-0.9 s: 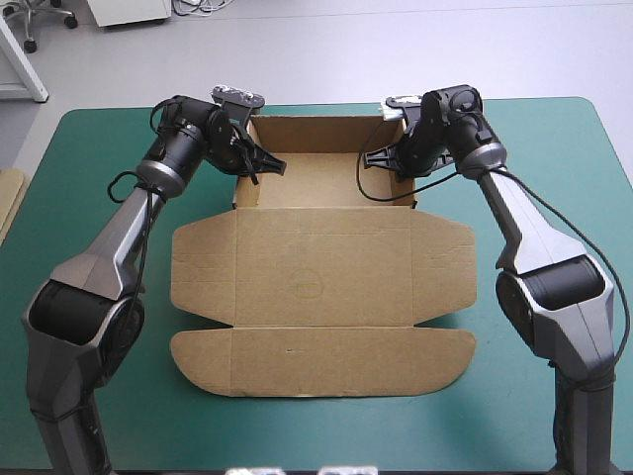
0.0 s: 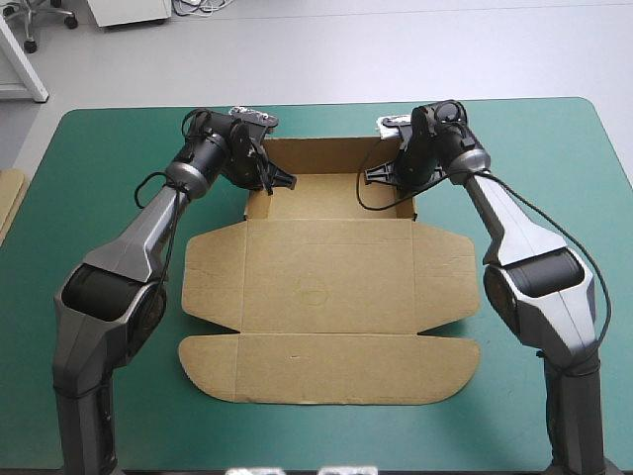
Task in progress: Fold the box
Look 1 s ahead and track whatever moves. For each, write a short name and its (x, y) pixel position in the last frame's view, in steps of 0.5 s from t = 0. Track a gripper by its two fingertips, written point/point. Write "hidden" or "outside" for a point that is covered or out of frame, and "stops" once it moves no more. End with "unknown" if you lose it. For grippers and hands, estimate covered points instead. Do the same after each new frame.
left gripper: (261, 191)/(267, 193) (269, 192)/(275, 194) (272, 184)/(278, 185)
right gripper: (403, 194)/(398, 195) (392, 194)/(387, 194) (388, 178)/(383, 178)

